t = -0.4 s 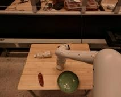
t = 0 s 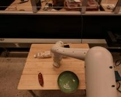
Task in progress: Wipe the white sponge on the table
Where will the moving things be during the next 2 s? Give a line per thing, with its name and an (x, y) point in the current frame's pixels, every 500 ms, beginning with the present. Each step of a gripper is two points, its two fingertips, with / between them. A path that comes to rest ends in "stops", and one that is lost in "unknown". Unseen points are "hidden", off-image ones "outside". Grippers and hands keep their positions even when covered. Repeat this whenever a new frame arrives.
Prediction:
white sponge: (56, 65) (49, 66) (47, 72) (46, 76) (51, 75)
robot's right gripper: (59, 63)/(54, 61) (52, 63)/(46, 61) (47, 69)/(41, 68) (49, 74)/(43, 73) (55, 72)/(49, 71)

